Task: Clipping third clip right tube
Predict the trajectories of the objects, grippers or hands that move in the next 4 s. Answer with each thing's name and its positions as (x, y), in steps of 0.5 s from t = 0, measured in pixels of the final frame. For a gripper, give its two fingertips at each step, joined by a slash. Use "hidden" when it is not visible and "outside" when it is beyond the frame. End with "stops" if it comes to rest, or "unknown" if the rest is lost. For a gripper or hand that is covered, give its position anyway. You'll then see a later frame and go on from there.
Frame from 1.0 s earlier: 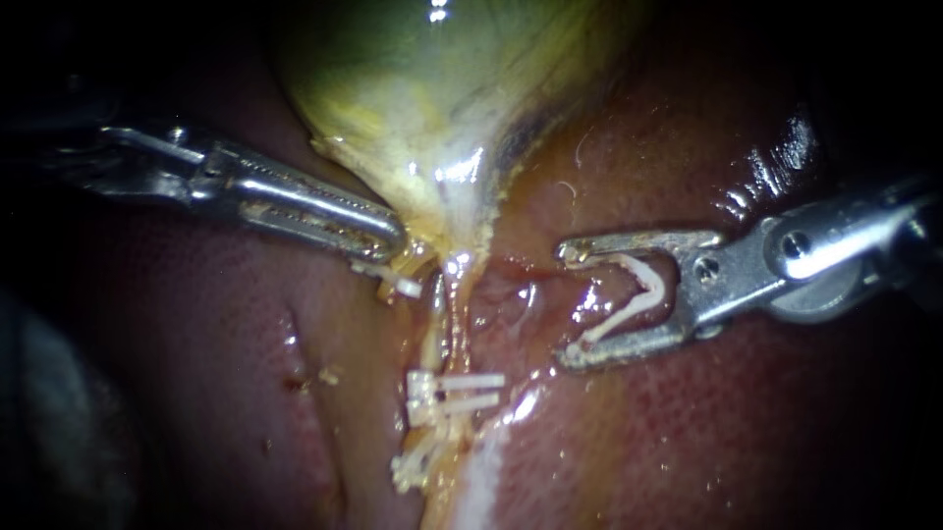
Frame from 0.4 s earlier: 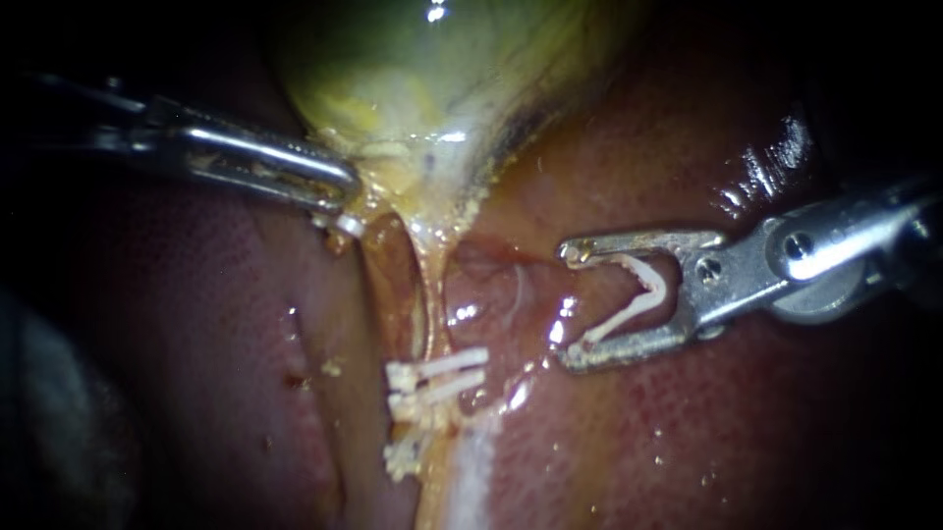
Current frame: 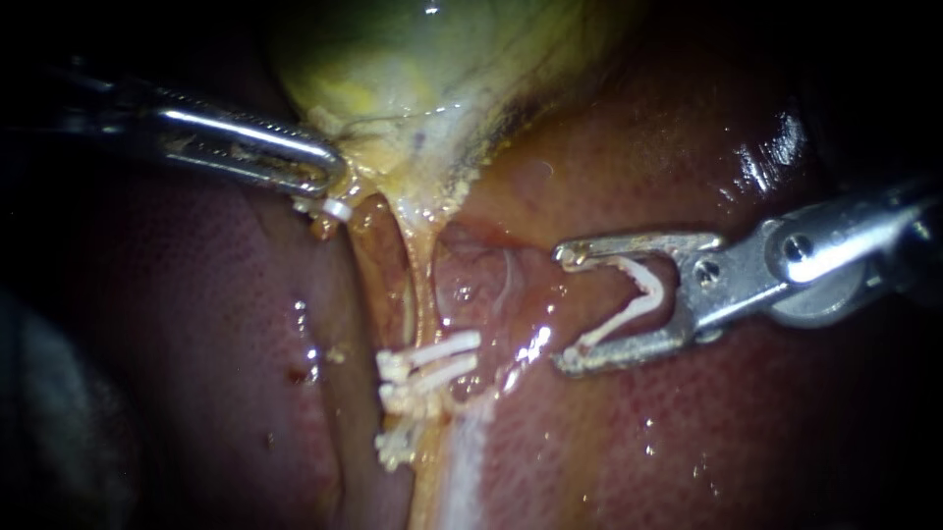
white surgical clip: (623, 302) (557, 294) (483, 291) (442, 294) (401, 297) (398, 278) (394, 262) (390, 256) (387, 240)
thin tissue tube with clips: (426, 327) (429, 331) (429, 331) (418, 332) (408, 333) (409, 323) (410, 315) (411, 312) (411, 306)
right gripper: (557, 255)/(557, 364) (495, 256)/(483, 356) (432, 250)/(407, 343) (384, 259)/(365, 342) (336, 268)/(323, 340) (334, 251)/(317, 320) (329, 239)/(312, 300) (320, 245)/(313, 279) (317, 231)/(317, 249)

